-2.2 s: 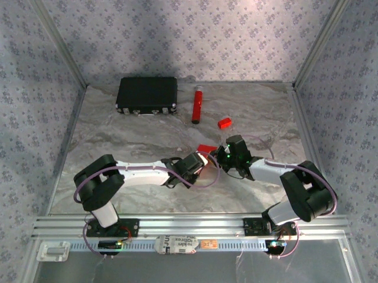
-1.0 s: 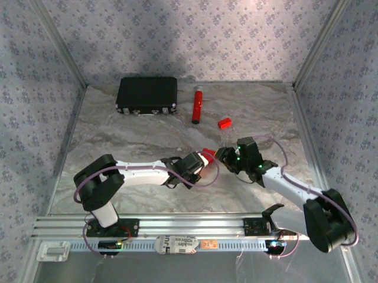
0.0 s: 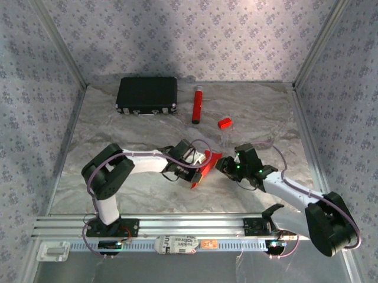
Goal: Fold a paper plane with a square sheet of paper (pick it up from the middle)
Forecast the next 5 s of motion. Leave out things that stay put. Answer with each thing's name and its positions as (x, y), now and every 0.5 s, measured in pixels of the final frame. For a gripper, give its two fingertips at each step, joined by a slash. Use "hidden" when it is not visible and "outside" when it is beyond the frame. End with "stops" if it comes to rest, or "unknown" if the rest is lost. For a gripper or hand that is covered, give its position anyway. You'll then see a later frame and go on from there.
robot's right gripper: (216, 166)/(221, 170) (209, 166)/(213, 167) (205, 164)/(207, 165) (203, 161)/(205, 162) (201, 160)/(202, 161) stops

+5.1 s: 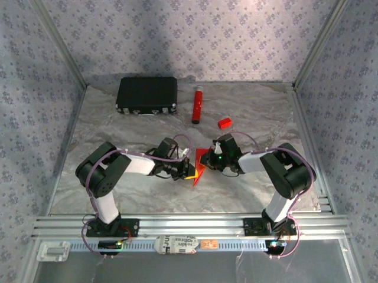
robot's left gripper: (197, 176)/(197, 176) (198, 177)/(198, 177) (197, 180)/(197, 180) (197, 181)/(197, 181) (197, 183)/(197, 183) (197, 184)/(197, 184) (196, 184)/(196, 184) (196, 186)/(196, 186) (195, 187)/(195, 187) (193, 191)/(193, 191) (197, 178)/(197, 178)

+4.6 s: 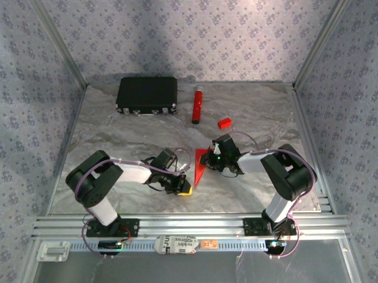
robot's left gripper: (191, 193)/(191, 193) (200, 175)/(200, 175) (203, 174)/(204, 173) (202, 181)/(202, 181) (198, 186)/(198, 186) (191, 193)/(191, 193) (198, 172)/(198, 172) (199, 174)/(199, 174) stops
robot's right gripper: (200, 162)/(201, 163) (200, 162)/(202, 163) (200, 162)/(202, 163) (200, 162)/(202, 163) (201, 162)/(202, 163) (201, 162)/(202, 163) (201, 162)/(202, 163) (201, 162)/(202, 163) (207, 156)/(208, 157) (201, 160)/(202, 160) (204, 159)/(206, 160)

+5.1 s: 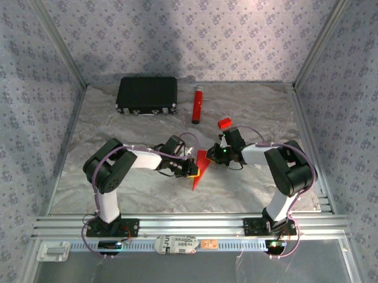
robot's left gripper: (198, 176)/(198, 176) (198, 176)/(198, 176) (198, 176)/(198, 176) (198, 176)/(198, 176) (198, 176)/(198, 176) (198, 176)/(198, 176) (198, 176)/(198, 176) (198, 176)/(198, 176) (197, 175)/(197, 175) (205, 171)/(205, 171) (204, 178)/(204, 178)
robot's right gripper: (207, 156)/(208, 157) (217, 147)/(218, 148) (207, 150)/(209, 151) (201, 172)/(202, 172) (204, 167)/(204, 167) (204, 165)/(204, 165) (202, 166)/(202, 166) (207, 165)/(207, 165) stops

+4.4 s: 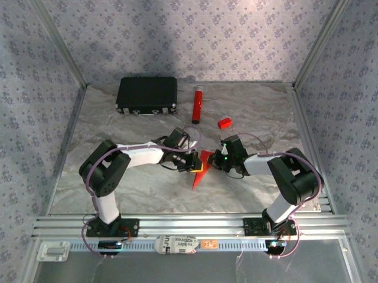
red folded paper: (203, 165) (203, 165) (202, 165) (203, 165) (204, 165) (204, 165) (204, 165) (204, 165) (204, 165) (188, 156) (181, 157)
robot's left gripper: (202, 170)/(202, 170) (205, 178)/(205, 178) (196, 185)/(197, 185) (189, 178)/(190, 178) (183, 175)/(186, 174) (187, 174)/(190, 172) (193, 176)/(196, 174) (195, 175)/(198, 174) (200, 176)/(201, 176) (189, 166)/(189, 166) (172, 166)/(172, 166)
robot's right gripper: (208, 162)/(208, 162) (208, 162)/(208, 162) (207, 163)/(207, 163) (207, 162)/(208, 163) (212, 166)/(214, 167) (209, 168)/(212, 169) (209, 169)/(211, 170) (208, 171)/(210, 172) (208, 173)/(210, 173) (210, 171)/(212, 172) (209, 168)/(211, 169)

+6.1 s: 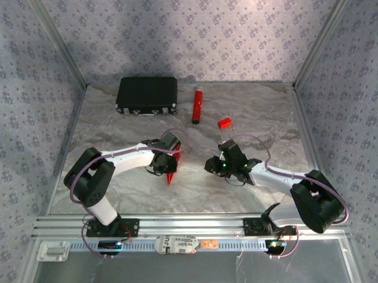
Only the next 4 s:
robot's left gripper: (170, 170)/(172, 170) (170, 171)/(173, 171) (170, 171)/(176, 171) (171, 171)/(179, 170) (173, 171)/(181, 170) (173, 168)/(182, 168) (166, 157)/(178, 156) (126, 148)/(147, 142) (103, 142)/(123, 135)
robot's right gripper: (206, 167)/(209, 168) (205, 167)/(209, 168) (209, 166)/(212, 167) (211, 168)/(214, 170) (211, 168)/(215, 170) (212, 169)/(216, 171) (214, 164)/(220, 166) (243, 139)/(259, 145) (251, 138)/(268, 138)

